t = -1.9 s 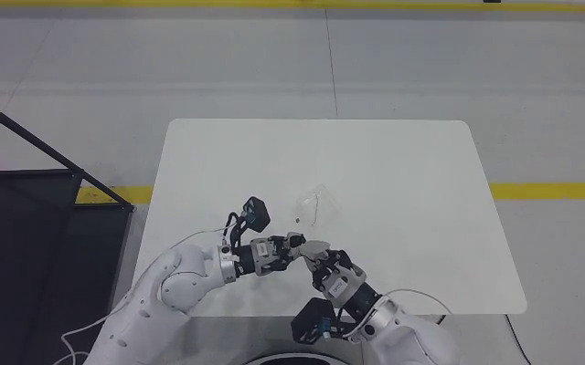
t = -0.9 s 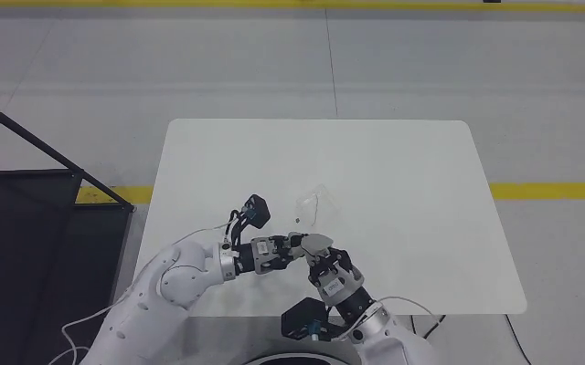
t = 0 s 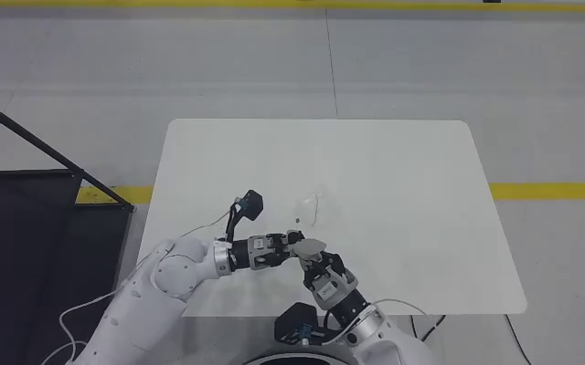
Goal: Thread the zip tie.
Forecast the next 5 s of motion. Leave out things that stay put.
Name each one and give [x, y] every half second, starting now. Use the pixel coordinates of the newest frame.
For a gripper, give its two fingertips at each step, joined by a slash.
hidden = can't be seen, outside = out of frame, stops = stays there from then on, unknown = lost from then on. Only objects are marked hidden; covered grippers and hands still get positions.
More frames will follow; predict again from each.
black zip tie: [303, 246] [304, 255] [305, 263] [305, 267] [303, 258] [302, 249] [301, 243] stops
robot's left gripper: [308, 243]/[309, 243] [311, 254]/[311, 254] [312, 264]/[312, 264] [310, 258]/[310, 258] [308, 248]/[309, 248] [307, 241]/[308, 241] [307, 239]/[307, 239] [306, 237]/[306, 238] [306, 237]/[306, 237] stops
robot's right gripper: [297, 241]/[297, 241] [303, 235]/[304, 235] [312, 228]/[313, 228] [301, 232]/[302, 232] [297, 239]/[297, 239] [294, 241]/[294, 241] [286, 246]/[300, 233] [283, 250]/[303, 231] [281, 256]/[308, 228] stops

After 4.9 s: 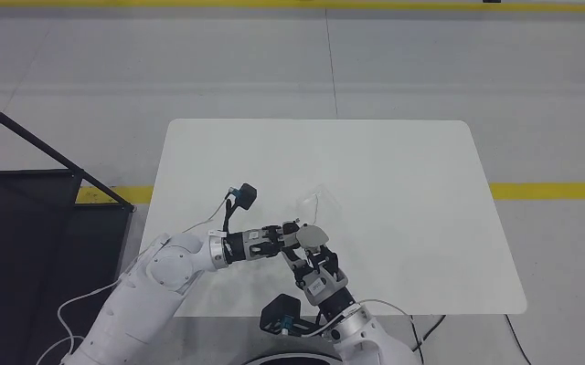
black zip tie: [302, 243] [301, 240] [299, 237] stops
robot's left gripper: [304, 234]/[304, 234] [304, 232]/[304, 232] [299, 226]/[299, 226] stops
robot's right gripper: [282, 252]/[308, 225] [281, 260]/[322, 222] [288, 264]/[332, 224] [298, 268]/[340, 224] [301, 271]/[326, 233] [299, 265]/[318, 231] [298, 244]/[304, 230] [303, 236]/[304, 234] stops

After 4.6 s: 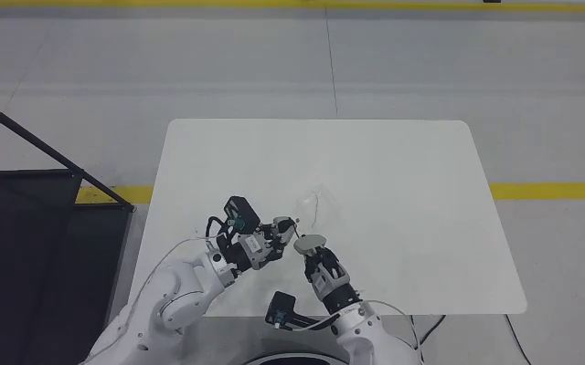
black zip tie: [297, 234] [298, 233] [299, 232] [299, 233] [299, 233] [300, 231] [299, 230] [297, 227] [296, 224] stops
robot's left gripper: [297, 223]/[297, 224] [296, 221]/[296, 222] [296, 222]/[297, 223] [297, 222]/[297, 223] [297, 223]/[297, 224] [297, 224]/[298, 225] [298, 225]/[298, 226] [292, 216]/[293, 216] [285, 204]/[286, 204] [284, 203]/[284, 203] [293, 208]/[293, 209]
robot's right gripper: [301, 236]/[301, 236] [300, 239]/[300, 239] [301, 235]/[301, 235] [301, 239]/[301, 238] [305, 233]/[305, 233] [304, 235]/[304, 235] [304, 232]/[304, 231] [299, 250]/[320, 221] [303, 276]/[349, 223] [303, 276]/[348, 223] [297, 248]/[324, 214]

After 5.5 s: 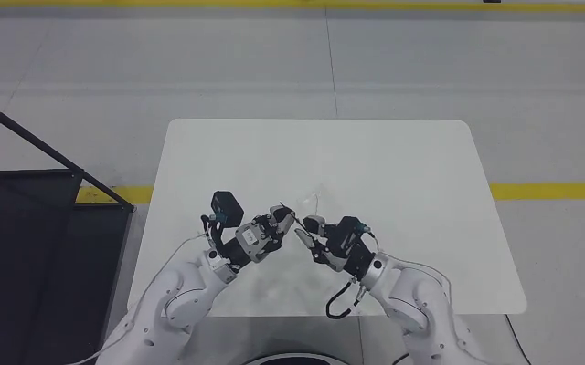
black zip tie: [297, 221] [297, 221] [294, 218] [298, 221] [302, 230] [299, 235] [298, 233] [298, 234] [297, 233] [296, 232] [294, 228]
robot's left gripper: [294, 211]/[295, 211] [295, 212]/[295, 212] [289, 207]/[301, 221] [274, 207]/[289, 228] [266, 206]/[263, 226] [264, 203]/[253, 222] [281, 204]/[279, 210] [286, 205]/[286, 210] stops
robot's right gripper: [294, 233]/[305, 218] [299, 225]/[300, 225] [303, 224]/[304, 223] [308, 225]/[308, 224] [308, 240]/[308, 239] stops

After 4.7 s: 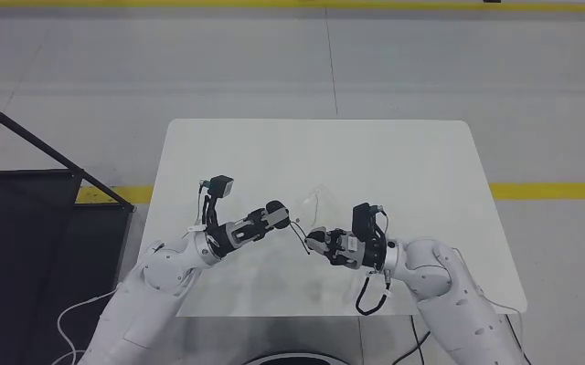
black zip tie: [296, 232] [293, 226] [289, 220] [291, 219] [300, 222] [318, 232] [299, 242] [291, 243] [288, 240] [286, 238] [284, 235]
robot's left gripper: [289, 209]/[289, 209] [284, 204]/[284, 204] [276, 200]/[276, 200] [272, 200]/[272, 200] [272, 201]/[272, 201] [270, 201]/[270, 202] [275, 201]/[264, 205] [284, 223]/[257, 229] [291, 222]/[278, 224] [285, 221]/[285, 221] [282, 219]/[282, 219]
robot's right gripper: [304, 240]/[305, 239] [307, 241]/[307, 241] [310, 243]/[310, 243] [318, 239]/[318, 239] [324, 249]/[324, 249] [328, 263]/[328, 262] [311, 272]/[311, 272] [306, 266]/[306, 265] stops

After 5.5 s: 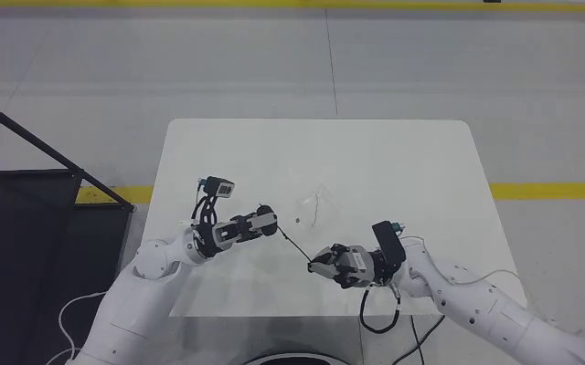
black zip tie: [284, 235] [284, 235] [286, 237] [289, 234] [294, 213] [310, 202] [328, 205] [321, 210] [319, 204] stops
robot's left gripper: [277, 215]/[277, 215] [274, 213]/[274, 213] [275, 214]/[275, 214] [281, 213]/[264, 215] [253, 206]/[224, 211] [249, 208]/[218, 214] stops
robot's right gripper: [309, 264]/[309, 263] [312, 265]/[312, 264] [312, 269]/[311, 269] [311, 267]/[311, 266] [304, 227]/[305, 226] [339, 231]/[340, 230] [347, 229]/[347, 229] [341, 228]/[341, 228] [333, 222]/[333, 221] [325, 226]/[330, 215] [325, 232]/[334, 212]

